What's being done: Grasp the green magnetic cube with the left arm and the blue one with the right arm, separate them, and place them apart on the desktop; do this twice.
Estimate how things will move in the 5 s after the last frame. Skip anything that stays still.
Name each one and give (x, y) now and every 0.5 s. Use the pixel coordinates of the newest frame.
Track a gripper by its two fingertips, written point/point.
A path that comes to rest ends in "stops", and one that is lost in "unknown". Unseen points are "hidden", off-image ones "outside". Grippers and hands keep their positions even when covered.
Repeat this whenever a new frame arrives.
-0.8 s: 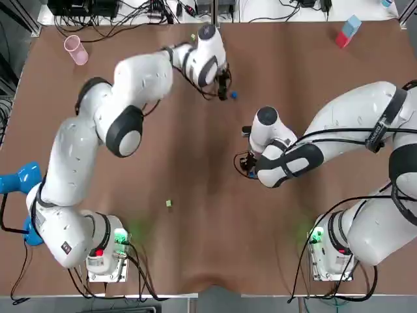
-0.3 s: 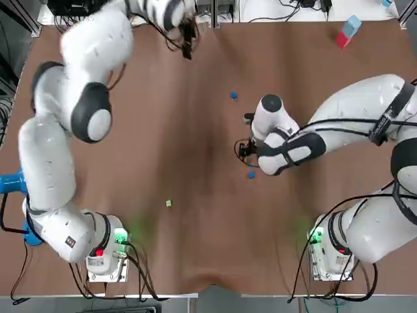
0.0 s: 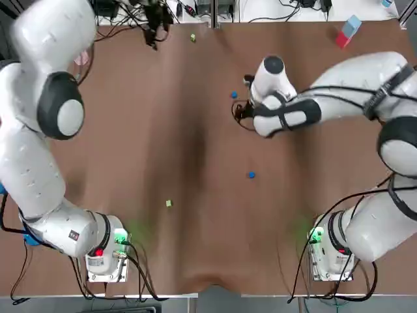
small blue magnetic cube: (234, 95) (234, 95) (234, 95) hidden hidden hidden hidden (247, 55) stops
right gripper: (237, 120)/(240, 111) (231, 96)/(232, 88) (231, 97)/(233, 91) (232, 97)/(233, 91) (232, 93)/(233, 87) (237, 72)/(238, 67) (244, 59)/(245, 54) (245, 52)/(247, 45) (244, 29)/(247, 21) outside outside

